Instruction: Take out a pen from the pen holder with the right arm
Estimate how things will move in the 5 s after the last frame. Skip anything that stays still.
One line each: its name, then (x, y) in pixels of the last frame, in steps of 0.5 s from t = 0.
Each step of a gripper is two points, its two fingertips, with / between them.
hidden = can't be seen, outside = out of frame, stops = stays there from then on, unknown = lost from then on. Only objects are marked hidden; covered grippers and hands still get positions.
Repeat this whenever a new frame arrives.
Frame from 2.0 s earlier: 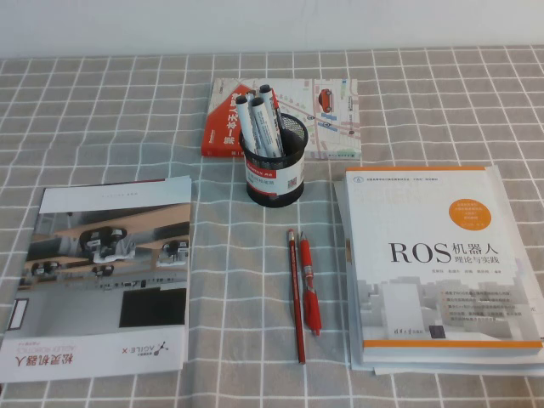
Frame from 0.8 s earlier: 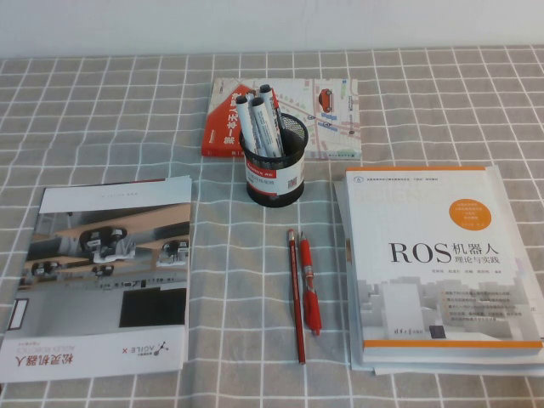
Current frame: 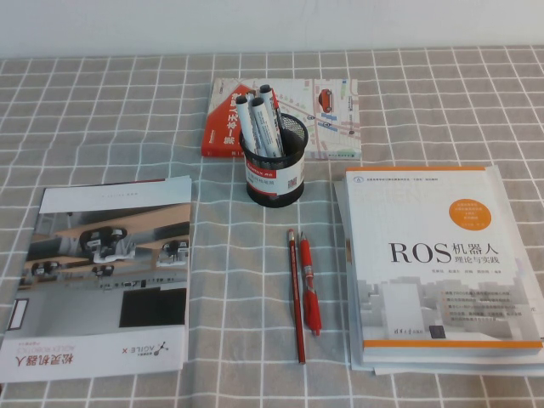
black robot gripper: outside outside outside outside (355, 223)/(359, 197) (313, 202)/(313, 166) (261, 178)/(260, 128) (252, 180)/(257, 133) (239, 165)/(247, 122) (238, 165)/(250, 124) (238, 165)/(252, 126)

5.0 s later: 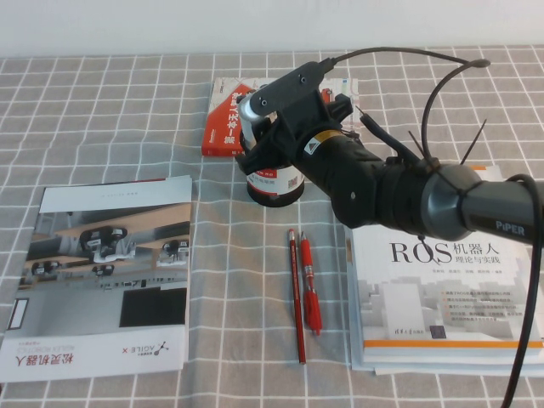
white marker with black cap: (254, 146) (254, 146) (254, 146) (254, 146) (254, 146) (251, 151) (244, 163) (264, 173) hidden (264, 173) hidden
black robot gripper: (238, 165)/(252, 126) (239, 166)/(253, 127) (234, 165)/(247, 127) (235, 166)/(247, 130) (235, 166)/(247, 134) (227, 166)/(238, 135) (207, 168)/(218, 136) (224, 129)/(240, 95) (239, 187)/(235, 139) (245, 223)/(232, 168) (243, 222)/(231, 167)

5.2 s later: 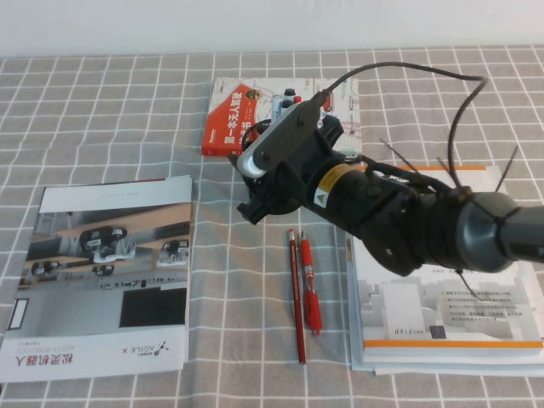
white marker with black cap: hidden hidden hidden hidden (258, 48) (332, 216) (333, 248) (335, 280) (324, 285) stops
black robot gripper: (241, 212)/(231, 158) (237, 205)/(234, 159) (239, 201)/(248, 173) (240, 171)/(249, 153) (252, 44)/(256, 34) (321, 180)/(326, 167) (320, 205)/(329, 197) (320, 230)/(332, 227) (311, 220)/(333, 216) (369, 192)/(366, 177) (453, 226)/(449, 208)

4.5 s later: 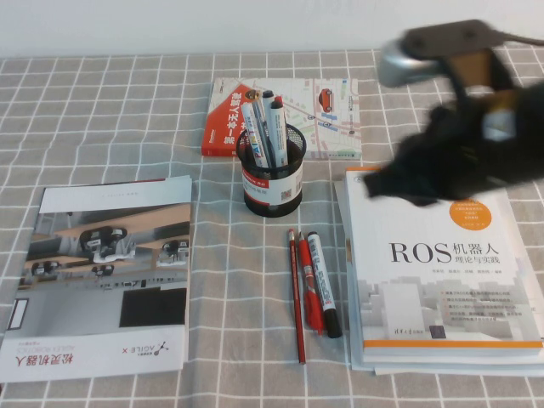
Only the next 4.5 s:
black robot gripper: (369, 192)/(366, 177) (453, 226)/(449, 208) (537, 260)/(533, 239) outside outside outside outside outside outside outside

